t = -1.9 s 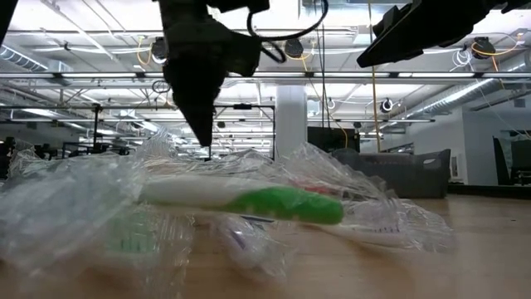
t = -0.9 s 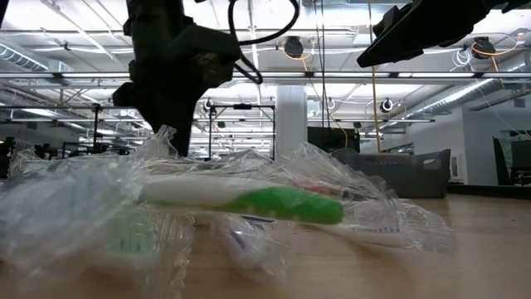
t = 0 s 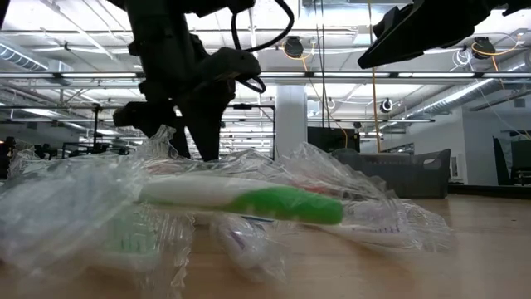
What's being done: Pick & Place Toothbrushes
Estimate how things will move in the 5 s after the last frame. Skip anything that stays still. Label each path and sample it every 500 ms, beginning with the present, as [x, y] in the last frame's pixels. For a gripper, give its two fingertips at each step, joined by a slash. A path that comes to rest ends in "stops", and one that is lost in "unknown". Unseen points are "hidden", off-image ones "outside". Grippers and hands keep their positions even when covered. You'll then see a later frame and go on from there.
wrapped green-striped toothbrush: hidden hidden [217, 96] [226, 95] [241, 91] [256, 88] [285, 88] [327, 85] [358, 104] [364, 132] [363, 146]
robot's left gripper: [190, 179]/[213, 172] [201, 184]/[206, 183] [221, 123]/[221, 123] [266, 41]/[266, 41] [278, 27]/[278, 27] [281, 37]/[281, 37] [277, 38]/[281, 35] [275, 45]/[278, 42] [275, 47]/[278, 45] [275, 52]/[279, 50] [275, 52]/[279, 50]
robot's right gripper: [371, 59]/[362, 65] [371, 59]/[362, 65] [358, 52]/[351, 59] [296, 26]/[294, 35] [281, 16]/[281, 26] [280, 17]/[280, 18] [292, 27]/[291, 28] [332, 34]/[332, 35] [367, 61]/[367, 61] [365, 100]/[366, 101] [368, 115]/[369, 117]

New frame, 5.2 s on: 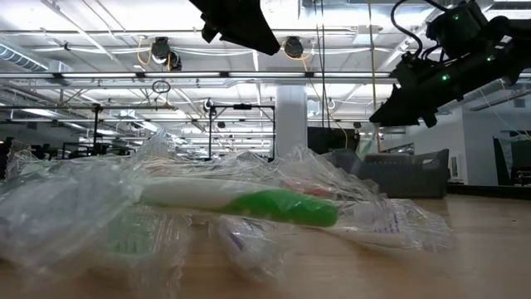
wrapped red and white toothbrush: hidden hidden hidden hidden hidden hidden [227, 85] [279, 52] [300, 48] [307, 55] [312, 59]
robot's left gripper: [275, 52]/[279, 49] [272, 56]/[276, 54] [241, 93]/[244, 89] [205, 143]/[211, 135] [184, 183]/[208, 163] [185, 200]/[197, 192] [242, 84]/[242, 84] [297, 39]/[297, 39] [303, 38]/[304, 38] [309, 52]/[310, 52] [318, 54]/[319, 53]
robot's right gripper: [370, 120]/[375, 124] [371, 117]/[383, 123] [366, 97]/[368, 109] [372, 93]/[370, 106] [373, 92]/[370, 106] [374, 93]/[371, 106] [372, 89]/[370, 103] [361, 34]/[353, 58] [333, 26]/[327, 50] [315, 26]/[313, 40] [313, 37]/[313, 38]

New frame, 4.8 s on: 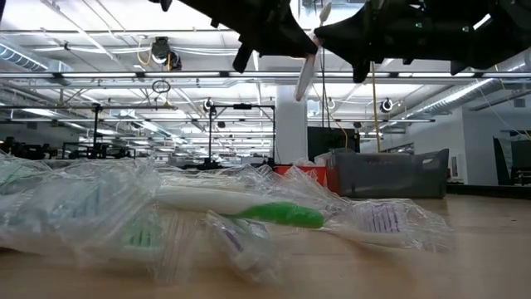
wrapped red and white toothbrush: [311, 55] [312, 66] [314, 81] [313, 110] [302, 127] [302, 134] [301, 141] [298, 148] [297, 149] hidden hidden
robot's left gripper: [315, 51]/[315, 51] [314, 59]/[315, 57] [287, 58]/[290, 55] [285, 60]/[288, 58] [284, 62]/[286, 60] [282, 65]/[284, 63] [281, 67]/[283, 65] [280, 69]/[282, 67] [279, 70]/[281, 69] stops
robot's right gripper: [313, 34]/[312, 38] [313, 39]/[313, 39] [314, 67]/[314, 67] [311, 95]/[311, 95] [300, 111]/[300, 111] [303, 116]/[303, 116] [300, 126]/[300, 126] [295, 132]/[295, 132] [292, 135]/[293, 135] [295, 137]/[295, 137] [296, 139]/[300, 139]

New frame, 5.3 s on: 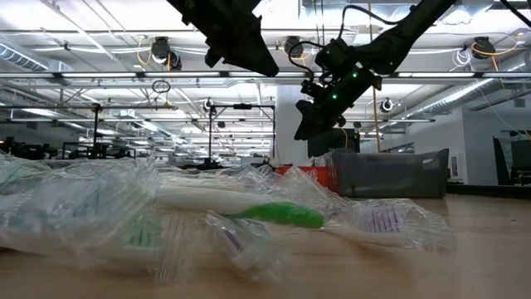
wrapped purple-bristled toothbrush: [367, 225] [367, 225] [367, 225] [367, 225] [363, 226] [345, 229] [332, 186] [340, 177] [361, 210] [362, 223] [350, 189]
robot's left gripper: [275, 75]/[278, 73] [243, 105]/[246, 104] [239, 104]/[241, 103] [235, 96]/[237, 94] [232, 91]/[234, 88] [228, 91]/[230, 89] [227, 92]/[228, 90] [229, 90]/[231, 88] [233, 87]/[234, 85] stops
robot's right gripper: [295, 139]/[302, 139] [289, 110]/[290, 116] [332, 100]/[324, 117] [365, 136]/[349, 160] [351, 166]/[341, 199] [326, 226]/[323, 241] [309, 138]/[309, 138] [332, 48]/[332, 48] [374, 172]/[367, 189] [330, 184]/[328, 222] [331, 226]/[330, 228]

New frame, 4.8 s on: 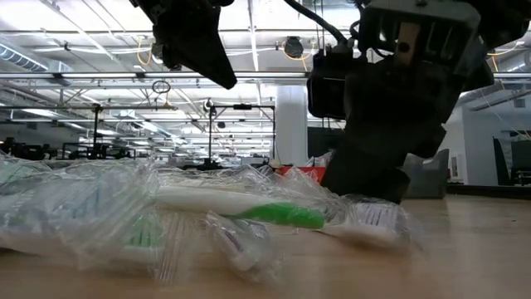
wrapped purple-bristled toothbrush: [355, 223] [341, 139] [329, 74] [321, 87] [319, 71] [317, 56] [318, 51] [314, 44] [311, 42] [308, 45] [305, 59]
robot's left gripper: [234, 86]/[235, 84] [234, 86]/[235, 84] [252, 79]/[255, 77] [281, 70]/[284, 68] [302, 48]/[304, 44] [304, 44]/[308, 33] [304, 42]/[309, 27] [306, 33]/[311, 18] [315, 42]/[322, 29] [316, 37]/[316, 36] [304, 50]/[304, 50]
robot's right gripper: [328, 209]/[329, 231] [318, 164]/[318, 164] [325, 64]/[325, 64] [322, 90]/[322, 90] [320, 72]/[320, 72] [317, 69]/[317, 69] [319, 56]/[319, 56] [312, 45]/[312, 45] [310, 46]/[310, 46] [312, 55]/[313, 56] [331, 84]/[330, 92]

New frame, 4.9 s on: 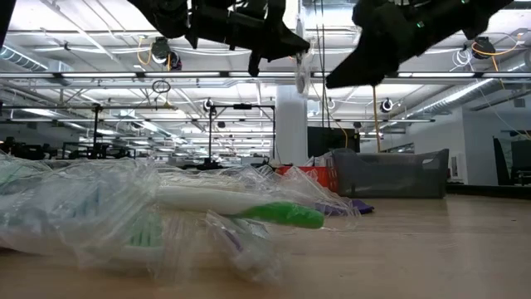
wrapped purple-bristled toothbrush: [302, 54] [318, 81] [338, 110] [345, 131] hidden hidden hidden hidden hidden hidden hidden
robot's left gripper: [308, 47]/[308, 46] [323, 75]/[323, 75] [349, 94]/[349, 94] [349, 123]/[350, 123] [346, 127]/[351, 127] [338, 129]/[349, 128] [283, 99]/[286, 95] [225, 100]/[225, 93] [135, 126]/[122, 114] [112, 164]/[95, 157] [101, 211]/[78, 212]
robot's right gripper: [326, 80]/[326, 86] [345, 91]/[341, 100] [360, 101]/[354, 109] stops

